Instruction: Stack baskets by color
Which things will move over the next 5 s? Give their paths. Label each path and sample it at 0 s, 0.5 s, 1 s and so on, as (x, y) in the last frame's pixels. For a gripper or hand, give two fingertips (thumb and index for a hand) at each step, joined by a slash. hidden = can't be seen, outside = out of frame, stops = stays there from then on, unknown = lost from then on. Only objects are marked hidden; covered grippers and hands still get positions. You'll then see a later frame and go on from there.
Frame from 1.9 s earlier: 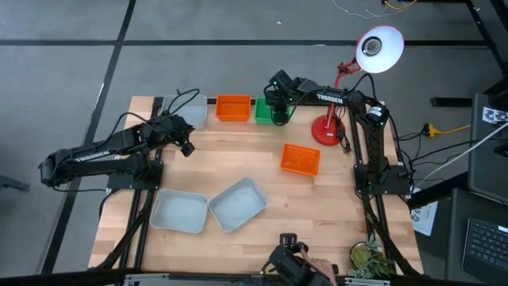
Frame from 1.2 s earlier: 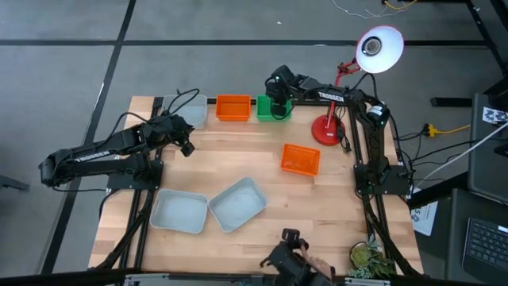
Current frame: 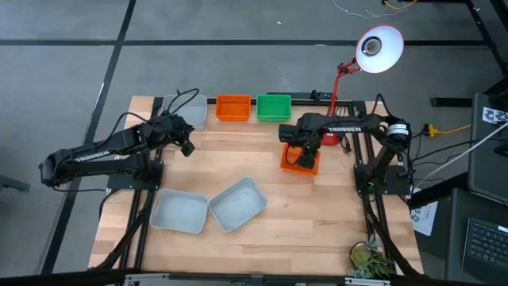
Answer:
orange basket: (300, 160) (302, 159) (298, 161) (297, 162) (297, 163) (279, 137) (238, 89) (230, 93) (233, 97) (234, 103) (235, 109)
hand on the right: outside outside outside outside outside outside (275, 278)/(275, 270) (260, 253)/(258, 242) (263, 254)/(264, 242) (263, 254)/(264, 241) (263, 253)/(260, 238)
robot's right gripper: (312, 153)/(314, 148) (303, 153)/(304, 147) (297, 149)/(298, 143) (300, 156)/(301, 150) (296, 158)/(296, 154) (277, 131)/(277, 131) (243, 69)/(243, 69) (231, 81)/(231, 81) (234, 86)/(234, 86) (236, 92)/(236, 91) (236, 92)/(237, 87)

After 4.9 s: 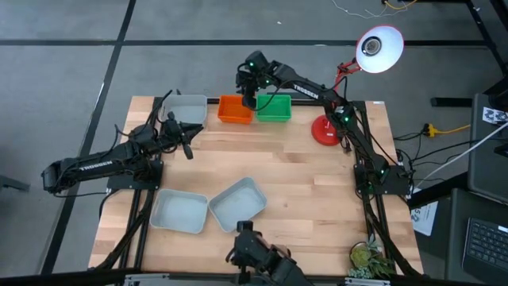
gray basket: (179, 211) (179, 211) (179, 211) (179, 211) (179, 211) (179, 211) (179, 211) (177, 209) (174, 203) (170, 198) (172, 162)
hand on the right: (263, 253)/(260, 238) outside outside outside (268, 284)/(264, 273) outside outside outside outside outside outside
robot's left gripper: (203, 125)/(204, 127) (203, 127)/(204, 129) (206, 135)/(206, 136) (205, 133)/(206, 135) (205, 133)/(206, 135) (205, 133)/(205, 135) (205, 158)/(205, 161) (196, 185)/(195, 191) (196, 190)/(194, 196) (186, 191)/(186, 191) (187, 127)/(187, 127)
robot's right gripper: (237, 92)/(237, 87) (256, 117)/(257, 113) (264, 152)/(262, 147) (247, 131)/(247, 127) (247, 126)/(246, 122) (253, 136)/(252, 132) (296, 155)/(296, 151) (310, 166)/(310, 162) stops

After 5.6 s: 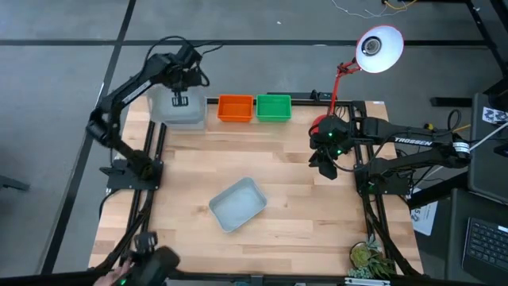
gray basket: (237, 204) (237, 204) (237, 204) (237, 204) (237, 204) (237, 204) (237, 204) (237, 204) (237, 204) (237, 204) (230, 193)
hand on the left: (131, 272)/(128, 261) (135, 262)/(132, 252) (139, 253)/(136, 243) (147, 247)/(145, 237) (153, 244)/(150, 235) outside outside outside outside outside outside
robot's left gripper: (182, 85)/(182, 85) (189, 84)/(189, 84) (186, 86)/(186, 86) (189, 93)/(189, 93) (191, 94)/(191, 96) (196, 86)/(196, 89) (229, 129)/(230, 132) (219, 164)/(219, 168) (235, 178)/(236, 185) (231, 179)/(234, 187) (231, 181)/(232, 182)

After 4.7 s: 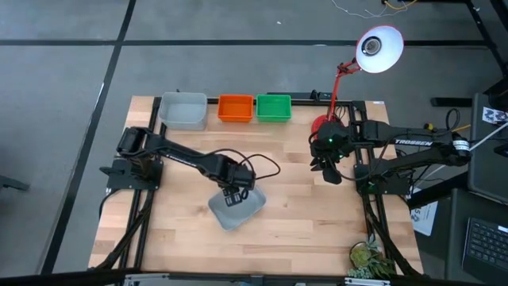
gray basket: (237, 203) (225, 187) (206, 106) (196, 105) (186, 104) (178, 104) (181, 106) stops
hand on the left: outside outside outside outside outside (140, 246)/(138, 235) (151, 241)/(147, 229) (156, 256)/(150, 244) outside outside outside
robot's left gripper: (231, 179)/(234, 187) (229, 169)/(229, 169) (210, 89)/(210, 89) (183, 80)/(183, 80) (182, 86)/(182, 86) (184, 91)/(184, 91) (187, 92)/(187, 93) (187, 87)/(186, 91) (192, 117)/(193, 120) (180, 121)/(180, 121) (175, 130)/(175, 130)

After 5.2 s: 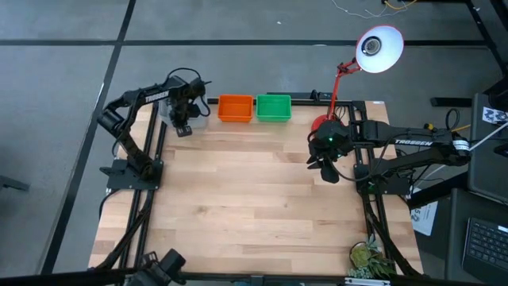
robot's left gripper: (178, 127)/(178, 127) (177, 125)/(177, 125) (176, 119)/(176, 119) (191, 117)/(191, 117) (194, 134)/(194, 134) (205, 153)/(205, 153) (208, 156)/(208, 156) (205, 151)/(205, 151) stops
robot's right gripper: (308, 169)/(307, 164) (308, 169)/(307, 164) (308, 169)/(307, 164) (308, 169)/(307, 165) (300, 167)/(300, 162) (305, 181)/(304, 176) (316, 184)/(314, 179) (321, 179)/(320, 173) (319, 180)/(318, 175) (323, 197)/(320, 192) (322, 176)/(321, 171)

